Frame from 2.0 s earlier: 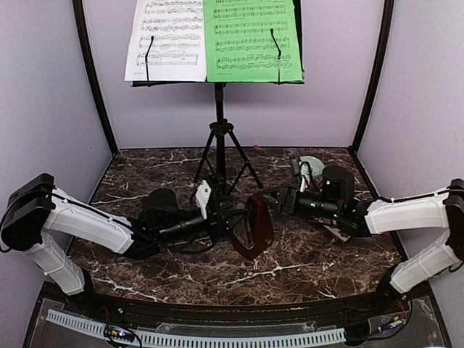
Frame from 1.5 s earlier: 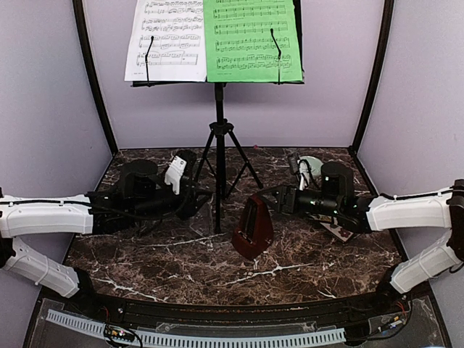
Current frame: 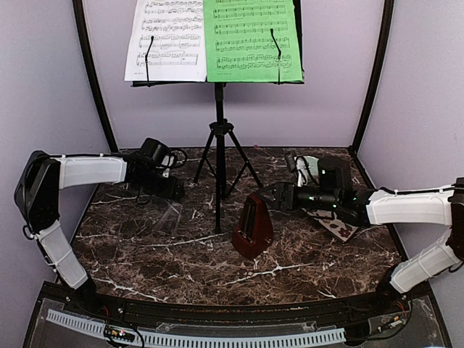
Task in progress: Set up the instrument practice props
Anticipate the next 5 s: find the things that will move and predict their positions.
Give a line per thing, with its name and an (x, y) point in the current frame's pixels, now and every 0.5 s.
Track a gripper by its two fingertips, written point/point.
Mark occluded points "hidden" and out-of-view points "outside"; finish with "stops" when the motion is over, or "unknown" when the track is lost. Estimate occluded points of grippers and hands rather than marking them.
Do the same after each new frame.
robot's left gripper: (164, 191)/(184, 195) (184, 203)/(193, 209) (217, 217)/(221, 222) (240, 208)/(242, 211) (244, 209)/(246, 210) (246, 211)/(247, 212) (248, 208)/(250, 210) (254, 211)/(255, 213) (228, 201)/(234, 206) (223, 205)/(231, 213) (227, 216)/(233, 221)
robot's right gripper: (258, 194)/(274, 193) (270, 197)/(289, 195) (276, 213)/(294, 212) (273, 204)/(286, 203) (266, 197)/(276, 197) (262, 197)/(271, 197) (259, 198)/(266, 197) (258, 197)/(264, 195) (258, 197)/(264, 195) (257, 200)/(266, 197) (275, 190)/(284, 190)

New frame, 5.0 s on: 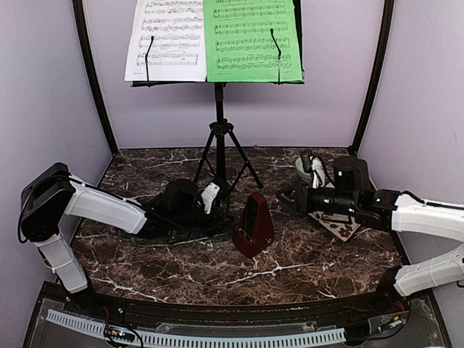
robot's left gripper: (228, 216)/(233, 220) (230, 222)/(235, 227) (235, 230)/(239, 234) (229, 231)/(235, 237) (213, 222)/(225, 231) (213, 223)/(225, 231) (213, 223)/(225, 231) (213, 221)/(225, 229) (203, 205)/(216, 211) (161, 175)/(177, 177) (139, 154)/(157, 154)
robot's right gripper: (277, 193)/(286, 193) (278, 229)/(284, 230) (273, 228)/(279, 228) (266, 217)/(276, 218) (271, 230)/(290, 229) (249, 226)/(273, 221) (255, 217)/(282, 213) (276, 220)/(303, 216) (296, 218)/(322, 218) (312, 209)/(337, 210) (331, 164)/(355, 170)

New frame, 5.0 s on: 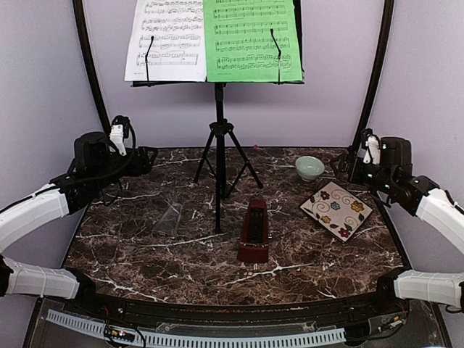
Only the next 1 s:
robot's left gripper: (138, 152)/(157, 151) (139, 155)/(163, 153) (140, 180)/(164, 174)
robot's right gripper: (331, 161)/(355, 167) (325, 143)/(345, 151) (324, 171)/(343, 177)

